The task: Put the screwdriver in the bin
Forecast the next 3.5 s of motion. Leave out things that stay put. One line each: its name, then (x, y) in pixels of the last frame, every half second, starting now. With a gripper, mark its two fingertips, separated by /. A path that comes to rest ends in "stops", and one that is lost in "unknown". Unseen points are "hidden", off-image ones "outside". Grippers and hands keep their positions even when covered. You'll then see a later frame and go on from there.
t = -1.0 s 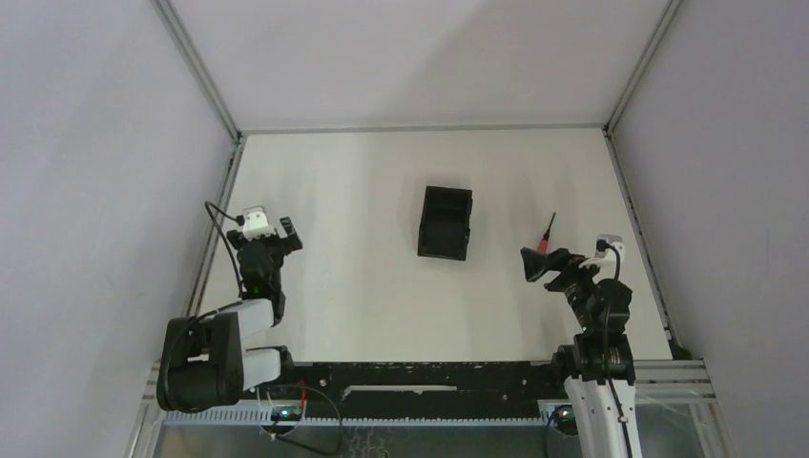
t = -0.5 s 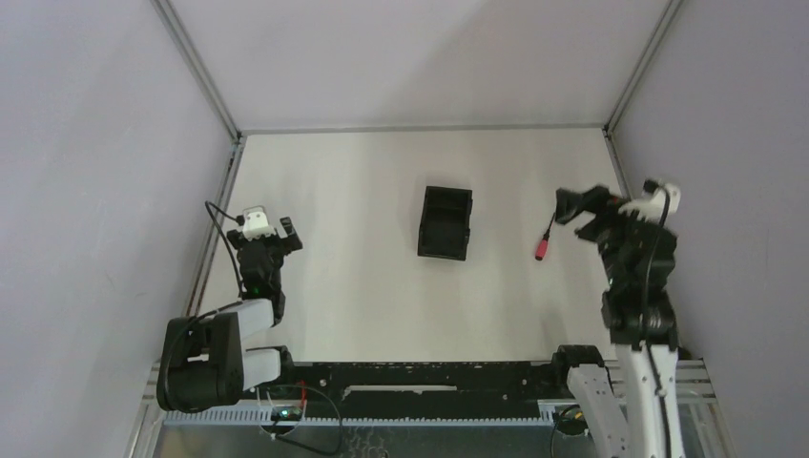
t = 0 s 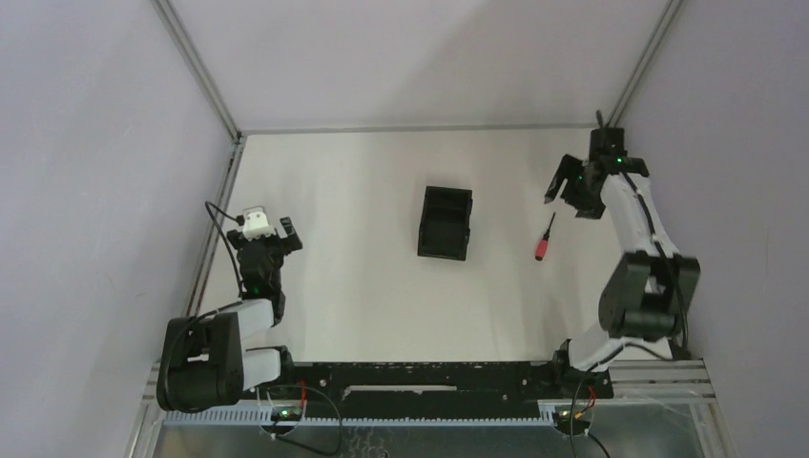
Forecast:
red-handled screwdriver: (545, 238) (546, 236) (557, 208) (493, 206) (454, 218) (448, 226) (447, 230) (446, 233)
right gripper: (546, 201)/(575, 214) (539, 235)/(555, 241) (553, 206)/(562, 209) (489, 205)/(497, 203) (451, 215)/(458, 213) (458, 227)/(469, 225) (478, 237)/(493, 236) (498, 247)/(518, 248)

